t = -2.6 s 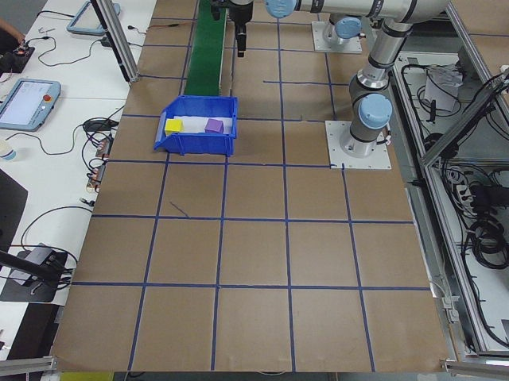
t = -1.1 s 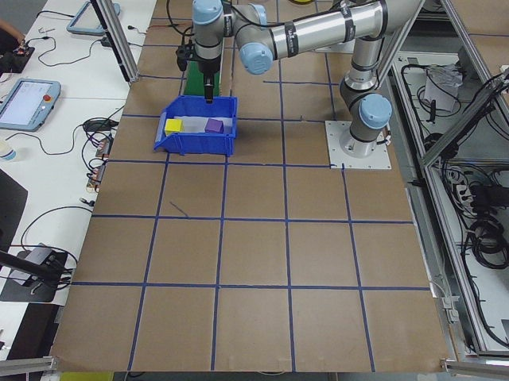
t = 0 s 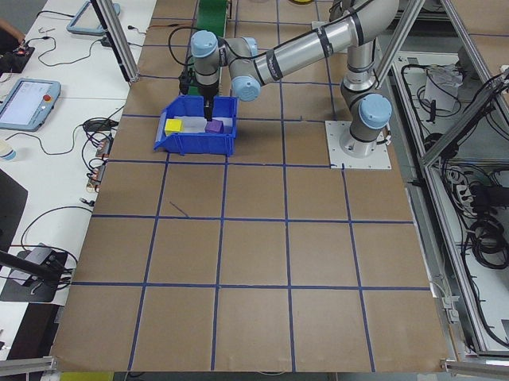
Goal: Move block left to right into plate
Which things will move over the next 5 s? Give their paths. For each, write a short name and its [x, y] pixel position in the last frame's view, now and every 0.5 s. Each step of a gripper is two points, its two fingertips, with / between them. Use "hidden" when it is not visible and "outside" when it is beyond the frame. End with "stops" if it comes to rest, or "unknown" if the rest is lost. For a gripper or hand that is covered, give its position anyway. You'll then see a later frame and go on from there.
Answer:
purple block: [214, 127] [214, 127] [214, 127] [214, 127] [215, 127] [208, 105] [198, 75] [197, 73] [198, 79] [200, 84] [200, 78]
robot's left gripper: [209, 119]/[211, 103] [208, 121]/[212, 106] [213, 127]/[217, 111] [213, 130]/[218, 115] [214, 132]/[217, 121] [210, 127]/[213, 117] [197, 82]/[201, 72] [197, 64]/[200, 54] [197, 74]/[200, 64] [199, 81]/[204, 66] [195, 68]/[200, 52]

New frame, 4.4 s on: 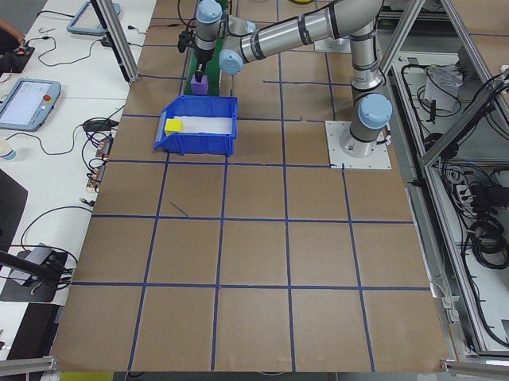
purple block: [200, 85] [200, 79] hidden hidden hidden hidden hidden hidden [204, 48] hidden hidden
yellow block: [173, 127] [173, 127] [173, 127] [173, 127] [173, 127] [174, 119] [174, 102] [175, 84] [179, 73] [190, 75] [201, 77]
robot's left gripper: [199, 81]/[203, 65] [196, 72]/[201, 56] [189, 72]/[192, 56] [181, 101]/[184, 84] [169, 116]/[171, 99] [166, 128]/[168, 112] [170, 130]/[171, 121] [166, 110]/[167, 99] [176, 64]/[178, 53] [196, 63]/[197, 53] [201, 78]/[202, 62]

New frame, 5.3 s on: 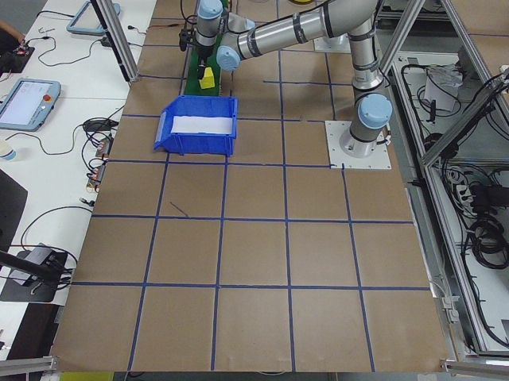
purple block: hidden hidden [207, 29] [207, 25] [208, 22] [209, 18] [209, 15] [210, 12] [211, 9] [211, 6] [211, 4]
yellow block: [206, 78] [206, 73] [207, 69] [207, 64] [208, 60] [209, 55] [209, 51] [210, 47] [211, 43] [211, 39] [211, 35]
robot's left gripper: [200, 78]/[202, 62] [191, 51]/[195, 34] [222, 50]/[222, 33] [231, 54]/[231, 37] [227, 53]/[227, 36] stops
robot's right gripper: outside [212, 1]/outside outside outside outside outside outside outside outside stops

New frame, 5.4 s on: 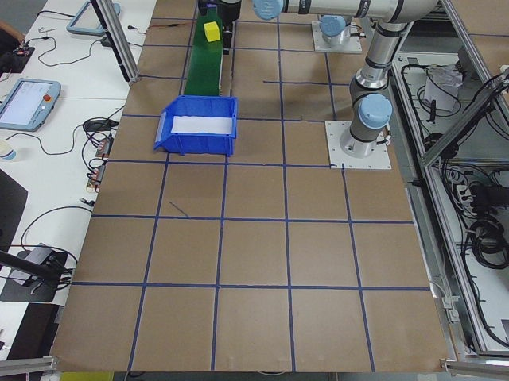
yellow block: [212, 32] [212, 28] [213, 24] [214, 20] [214, 17] [215, 13] [215, 10] [215, 7] [216, 4] hidden hidden
robot's right gripper: [209, 1]/outside outside outside outside outside outside outside outside outside [216, 4]/[214, 0] [219, 5]/[218, 2]

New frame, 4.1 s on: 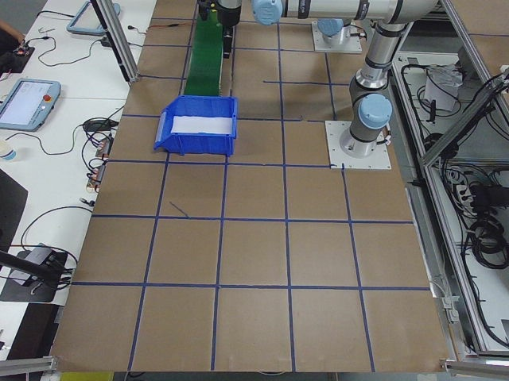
robot's right gripper: [214, 0]/outside [217, 5]/[215, 0] [219, 4]/[219, 2] outside outside outside outside outside outside outside outside

